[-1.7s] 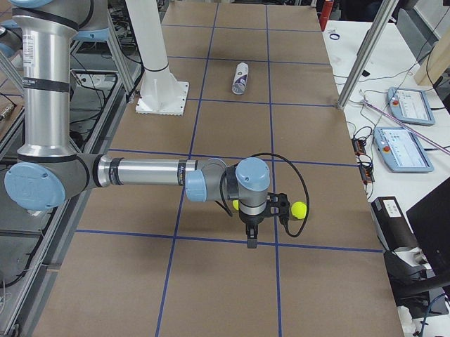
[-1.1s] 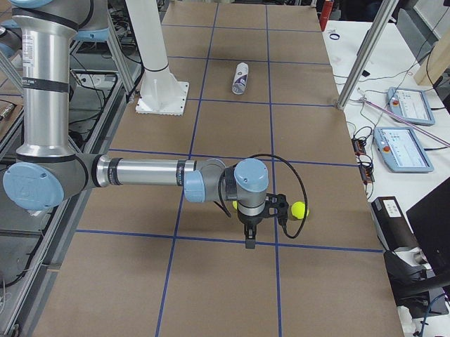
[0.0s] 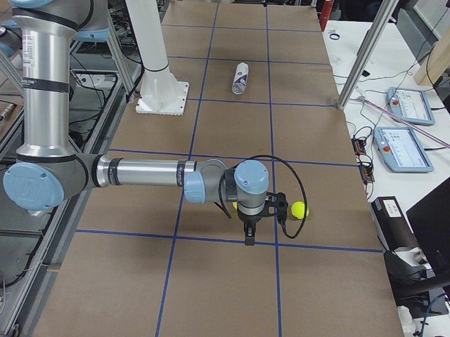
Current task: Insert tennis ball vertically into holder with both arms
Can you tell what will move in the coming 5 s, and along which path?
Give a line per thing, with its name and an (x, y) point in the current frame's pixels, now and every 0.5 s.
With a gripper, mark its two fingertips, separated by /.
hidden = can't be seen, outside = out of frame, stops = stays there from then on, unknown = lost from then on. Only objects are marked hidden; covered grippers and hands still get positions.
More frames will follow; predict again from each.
robot's left gripper: (274, 3)/(264, 7) (276, 13)/(264, 17) (269, 31)/(255, 33) (260, 48)/(244, 48) (248, 68)/(235, 70) (244, 71)/(228, 73) (244, 72)/(229, 73) (244, 74)/(229, 75) (247, 82)/(232, 82) (248, 85)/(233, 86) (248, 89)/(233, 90)
robot's right gripper: (250, 215)/(250, 240) (249, 215)/(249, 240) (249, 216)/(248, 241) (248, 217)/(248, 242) (245, 217)/(244, 242) (243, 218)/(242, 243) (243, 219)/(241, 244) (242, 220)/(240, 245) stops

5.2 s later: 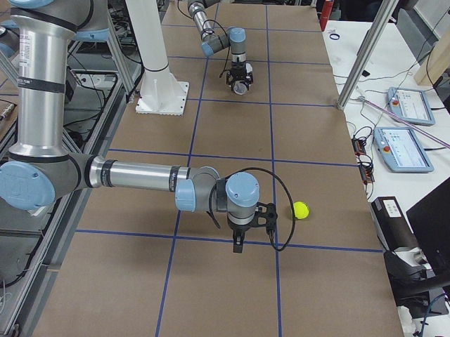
robot's left gripper: (247, 91)/(233, 91) (246, 92)/(232, 92) (245, 90)/(233, 91) (244, 81)/(231, 82) (242, 73)/(228, 75) (249, 74)/(234, 75) (256, 73)/(242, 73) (256, 76)/(243, 76) (256, 77)/(243, 77) (252, 76)/(239, 75) (248, 75)/(235, 74)
robot's right gripper: (240, 221)/(238, 246) (240, 221)/(238, 246) (240, 221)/(238, 246) (239, 221)/(238, 246) (240, 221)/(238, 246) (240, 220)/(239, 245) (241, 219)/(239, 244) (245, 208)/(245, 233) (250, 188)/(252, 212) (251, 180)/(253, 202) (251, 176)/(252, 196)

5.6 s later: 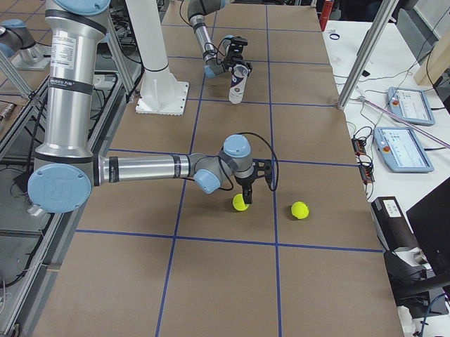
yellow tennis ball: (240, 202) (241, 201) (242, 199) (245, 192) (255, 159) (262, 115) (258, 80) (252, 62) (248, 62) (243, 62) (240, 63)
robot's right gripper: (250, 182)/(250, 201) (242, 189)/(242, 207) (238, 194)/(239, 211) (241, 188)/(242, 200) (251, 155)/(254, 167) (266, 101)/(267, 114) (260, 65)/(258, 78) (250, 57)/(247, 68) (243, 56)/(240, 67) (238, 57)/(236, 68) (239, 57)/(236, 70)

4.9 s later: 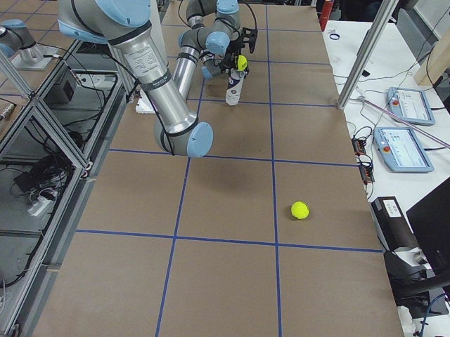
yellow tennis ball: (240, 62) (239, 66) (238, 70) (238, 71) (238, 71) hidden hidden hidden hidden hidden hidden
robot's left gripper: (244, 78)/(231, 76) (244, 78)/(231, 76) (244, 77)/(231, 76) (244, 77)/(231, 75) (244, 76)/(231, 75) (245, 76)/(230, 74) (245, 75)/(229, 73) (244, 73)/(228, 71) (242, 70)/(226, 67) (243, 64)/(226, 61) (252, 59)/(236, 57)
robot's right gripper: (239, 58)/(236, 69) (239, 55)/(235, 70) (238, 53)/(234, 69) (237, 53)/(234, 68) (237, 53)/(234, 68) (238, 53)/(235, 69) (239, 55)/(235, 70) (239, 55)/(235, 71) (240, 57)/(236, 72) (245, 65)/(242, 80) (252, 78)/(250, 92)

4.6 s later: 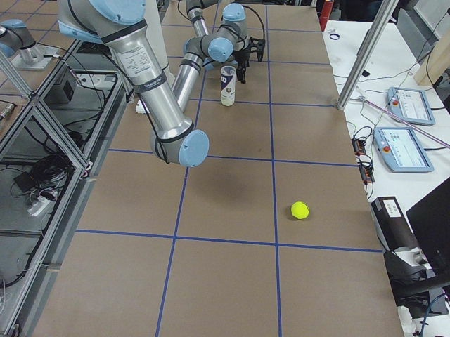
robot's left gripper: (244, 62)/(228, 60) (254, 59)/(238, 57) (250, 66)/(235, 65) (244, 74)/(228, 73) stops
robot's right gripper: (247, 68)/(243, 83) (253, 81)/(252, 95) (259, 99)/(260, 113) (267, 115)/(270, 130) (280, 138)/(283, 155) (290, 166)/(293, 184) (300, 189)/(303, 207) (309, 192)/(312, 210) (307, 196)/(309, 215) (302, 196)/(303, 216) (299, 200)/(300, 218)

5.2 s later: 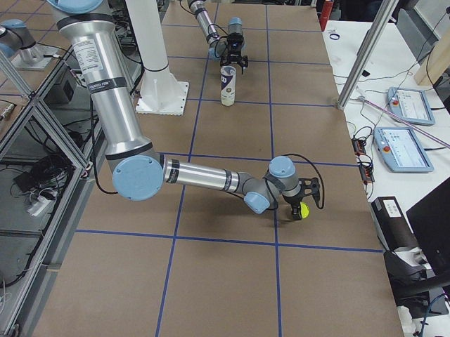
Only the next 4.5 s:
yellow tennis ball: (300, 210) (301, 198) (294, 167) (284, 134) (273, 103) (258, 78) (243, 55) (234, 53) (232, 57) (230, 60)
robot's left gripper: (241, 74)/(226, 74) (241, 74)/(226, 74) (240, 75)/(224, 75) (236, 79)/(220, 78) (234, 82)/(218, 81) (234, 83)/(218, 82) stops
robot's right gripper: (299, 201)/(300, 218) (300, 192)/(301, 206) (298, 165)/(298, 178) (288, 128)/(286, 141) (274, 93)/(271, 105) (256, 62)/(251, 74) (245, 49)/(240, 61) (236, 48)/(231, 59) (232, 53)/(227, 63) (231, 56)/(227, 65)

